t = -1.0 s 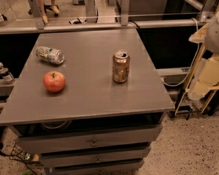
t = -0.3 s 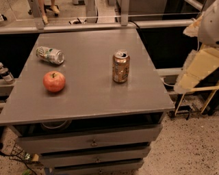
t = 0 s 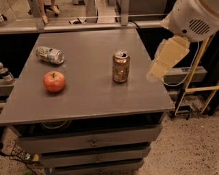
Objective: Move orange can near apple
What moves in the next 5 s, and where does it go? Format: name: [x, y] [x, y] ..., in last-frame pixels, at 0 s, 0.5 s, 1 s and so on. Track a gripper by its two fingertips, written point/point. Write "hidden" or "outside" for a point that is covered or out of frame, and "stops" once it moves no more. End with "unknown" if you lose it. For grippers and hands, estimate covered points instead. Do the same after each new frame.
orange soda can: [121, 66] [121, 66] [121, 66] [121, 66] [121, 66] [121, 66] [121, 66] [118, 68] [110, 72] [108, 66] [107, 62]
robot gripper with yellow fingers: [151, 78]/[162, 24] [150, 80]/[161, 28] [144, 84]/[155, 41] [134, 83]/[144, 45] [125, 82]/[137, 44] [119, 81]/[132, 46] [114, 79]/[127, 48] [108, 78]/[118, 51] [103, 74]/[108, 59] [101, 69]/[106, 54] [101, 66]/[106, 50]

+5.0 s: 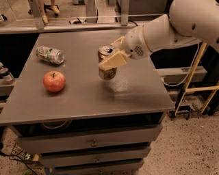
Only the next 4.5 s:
orange soda can: [107, 62] [98, 65] [88, 68] [80, 70] [77, 71] [74, 72] stops
robot gripper with yellow fingers: [101, 66]/[106, 50] [91, 68]/[96, 53] [82, 71]/[86, 55] [75, 73]/[79, 58] [71, 74]/[75, 59] [68, 75]/[72, 59] [67, 76]/[72, 59] [68, 81]/[71, 56] [71, 85]/[73, 52] [80, 85]/[81, 52]

